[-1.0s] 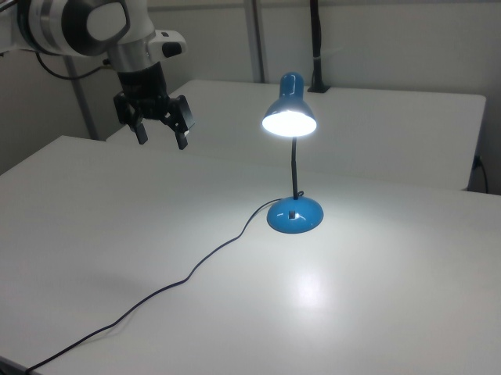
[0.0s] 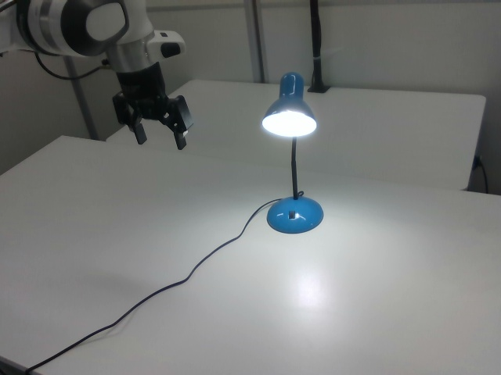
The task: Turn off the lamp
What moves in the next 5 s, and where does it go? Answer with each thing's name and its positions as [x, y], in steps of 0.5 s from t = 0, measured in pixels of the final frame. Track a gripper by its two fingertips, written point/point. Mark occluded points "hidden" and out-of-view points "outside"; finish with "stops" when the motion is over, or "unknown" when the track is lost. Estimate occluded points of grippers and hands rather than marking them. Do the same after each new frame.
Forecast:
gripper: [182, 147]/[146, 143] [195, 159]/[154, 160] [208, 187]/[188, 189] [235, 205]/[235, 205] [264, 209]/[264, 209] [293, 208]/[292, 208] [297, 218]/[297, 218] [298, 215]/[298, 215] [293, 218]/[293, 218] stops

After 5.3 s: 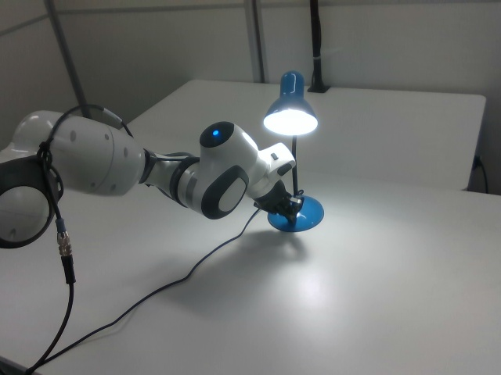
gripper: [294, 219]/[294, 219] [294, 219]/[294, 219] [294, 219]/[294, 219] [294, 219]/[294, 219] [295, 218]/[294, 218] [296, 212]/[296, 212] [296, 216]/[295, 216] [296, 216]/[295, 216] [266, 221]/[264, 220] [226, 184]/[199, 178] [188, 159]/[153, 154]

